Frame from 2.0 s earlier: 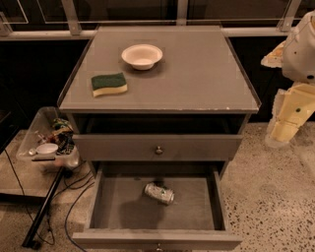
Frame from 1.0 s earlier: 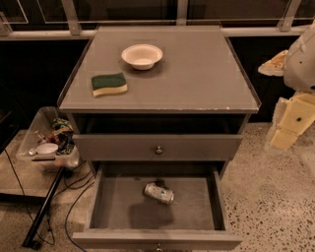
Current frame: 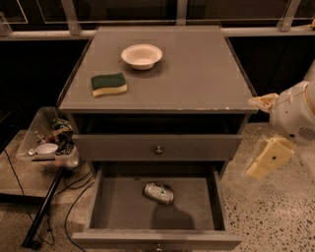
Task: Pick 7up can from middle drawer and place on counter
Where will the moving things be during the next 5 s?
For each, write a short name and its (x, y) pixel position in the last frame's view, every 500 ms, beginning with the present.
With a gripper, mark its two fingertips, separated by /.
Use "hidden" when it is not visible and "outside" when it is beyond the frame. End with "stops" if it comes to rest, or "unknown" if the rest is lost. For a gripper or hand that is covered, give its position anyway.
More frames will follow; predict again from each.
two-finger robot gripper: (249, 101)/(248, 179) (241, 110)/(233, 187) (242, 109)/(233, 190) (228, 117)/(216, 194) (218, 127)/(203, 198) (214, 137)/(197, 200) (207, 145)/(190, 202) (205, 146)/(188, 202) (200, 147)/(182, 200) (196, 154)/(178, 203) (190, 161)/(175, 209)

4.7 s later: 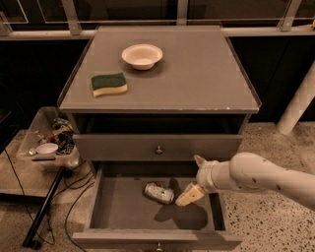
two-finger robot gripper: (194, 156)/(177, 204) (189, 163)/(174, 212) (183, 170)/(172, 220) (179, 172)/(166, 220) (176, 174)/(161, 220) (173, 176)/(157, 220) (171, 179)/(153, 220) (170, 180)/(153, 218) (165, 185)/(154, 211) (162, 188)/(155, 206) (163, 187)/(155, 206)

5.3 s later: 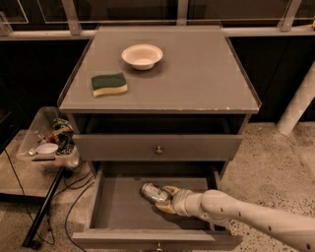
silver 7up can: (156, 195) (161, 189) (169, 182) (176, 175) (183, 167) (190, 160) (197, 153) (212, 131) (228, 93) (225, 86) (217, 67)
two-finger robot gripper: (163, 187)/(155, 205) (168, 183)/(161, 201) (176, 176)/(170, 194) (183, 168)/(177, 187) (191, 159)/(184, 180) (198, 152)/(191, 174) (205, 145)/(197, 168) (222, 121)/(213, 148) (239, 81)/(229, 110) (236, 75)/(226, 104) (228, 56)/(216, 85)

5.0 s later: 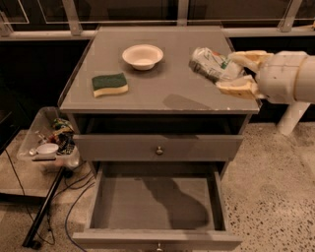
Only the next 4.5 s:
silver 7up can: (217, 67) (203, 53) (192, 57) (186, 62) (185, 65) (183, 71) (181, 76) (180, 77) (178, 79) (177, 80)
two-finger robot gripper: (228, 56)/(216, 85) (213, 43)/(201, 68) (202, 47)/(191, 69) (195, 51)/(183, 71) (193, 55)/(182, 74) (192, 61)/(181, 79) (190, 66)/(181, 83) (189, 67)/(180, 84) (188, 68)/(179, 86) (199, 58)/(178, 96)

